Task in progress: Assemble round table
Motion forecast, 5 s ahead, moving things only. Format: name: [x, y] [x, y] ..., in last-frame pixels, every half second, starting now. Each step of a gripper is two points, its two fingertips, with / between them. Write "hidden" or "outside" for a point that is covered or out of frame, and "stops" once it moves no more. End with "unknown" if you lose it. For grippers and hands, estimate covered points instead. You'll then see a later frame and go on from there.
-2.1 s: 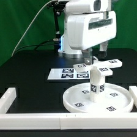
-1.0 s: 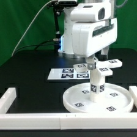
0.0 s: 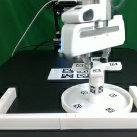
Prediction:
white cross-shaped table base: [97, 66] [98, 67] [97, 67] [98, 67] [99, 68] stops
gripper: [91, 68]/[102, 65] [89, 67]/[106, 66] [89, 66]/[105, 66] [94, 65]/[103, 68] [92, 64]/[106, 67] [89, 59]/[111, 60] [90, 61]/[115, 59] [86, 65]/[109, 61] [87, 68]/[110, 65] [90, 69]/[107, 67] [91, 68]/[107, 68]

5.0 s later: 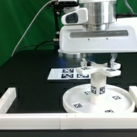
gripper: [91, 68]/[107, 68] [93, 67]/[106, 69] [96, 67]/[102, 70] [97, 65]/[103, 71] [90, 60]/[107, 61] [90, 62]/[113, 61] [89, 65]/[114, 63] [88, 68]/[112, 66] [89, 69]/[113, 68] [91, 69]/[107, 69] [93, 67]/[106, 70]

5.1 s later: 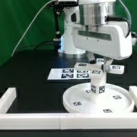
gripper: [94, 67]/[105, 70] [97, 67]/[101, 71] [99, 66]/[102, 72] [96, 59]/[108, 63] [93, 63]/[117, 64] [84, 64]/[108, 62] [84, 68]/[109, 66] [87, 70]/[112, 69] [91, 69]/[108, 69] [93, 68]/[106, 71] [96, 67]/[104, 71]

